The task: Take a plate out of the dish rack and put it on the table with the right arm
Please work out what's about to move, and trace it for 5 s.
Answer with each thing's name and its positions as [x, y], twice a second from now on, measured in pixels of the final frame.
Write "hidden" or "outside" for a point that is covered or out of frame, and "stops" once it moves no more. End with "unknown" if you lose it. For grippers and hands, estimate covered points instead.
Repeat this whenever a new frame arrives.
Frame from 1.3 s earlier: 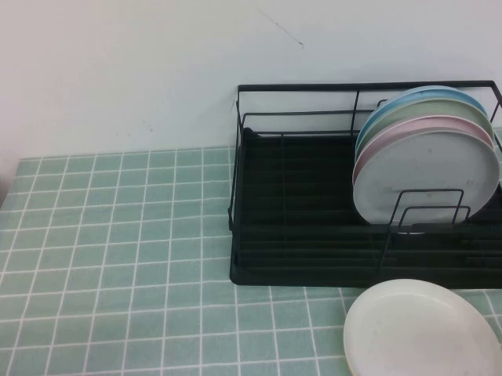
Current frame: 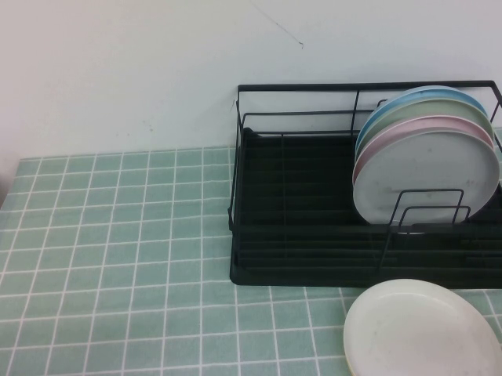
grey plate: [426, 182] [426, 182] [426, 182] [426, 182] [426, 182] [426, 182] [426, 182] [426, 182] [424, 179] [446, 196] [461, 231]

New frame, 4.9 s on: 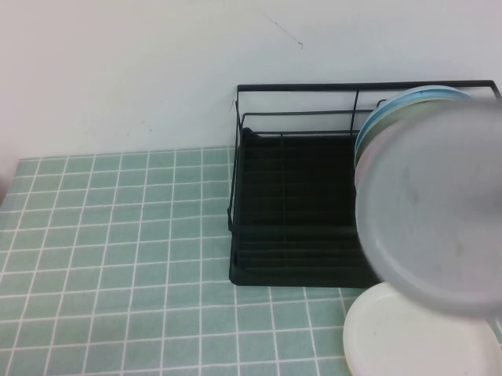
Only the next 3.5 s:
grey plate: [464, 210] [446, 316] [432, 324] [426, 332] [424, 338] stops

